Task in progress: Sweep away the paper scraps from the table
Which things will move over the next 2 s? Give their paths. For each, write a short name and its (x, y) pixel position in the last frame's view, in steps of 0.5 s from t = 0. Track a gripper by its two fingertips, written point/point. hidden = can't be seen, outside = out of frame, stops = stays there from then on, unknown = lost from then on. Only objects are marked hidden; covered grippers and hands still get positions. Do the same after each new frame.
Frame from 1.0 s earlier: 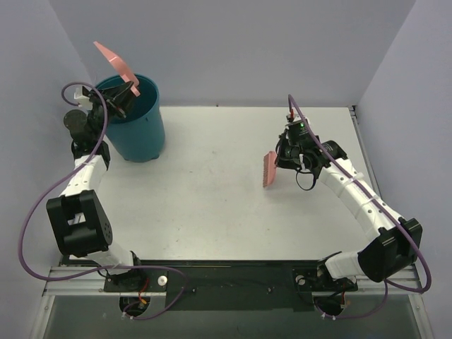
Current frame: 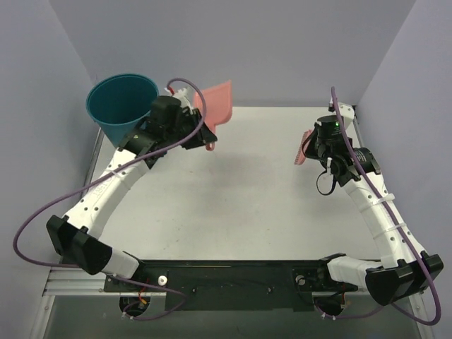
pink dustpan: (214, 109) (230, 153) (244, 191) stops
pink hand brush: (306, 147) (281, 150) (259, 156) (256, 177) (256, 179)
robot's left gripper: (209, 139)/(216, 138) (228, 206)/(234, 208) (221, 206)/(240, 212) (218, 189)/(239, 193) (204, 178)/(228, 180)
robot's right gripper: (310, 146)/(311, 146) (292, 133)/(293, 133) (267, 157)/(267, 157) (267, 174)/(277, 184) (285, 178)/(304, 190)

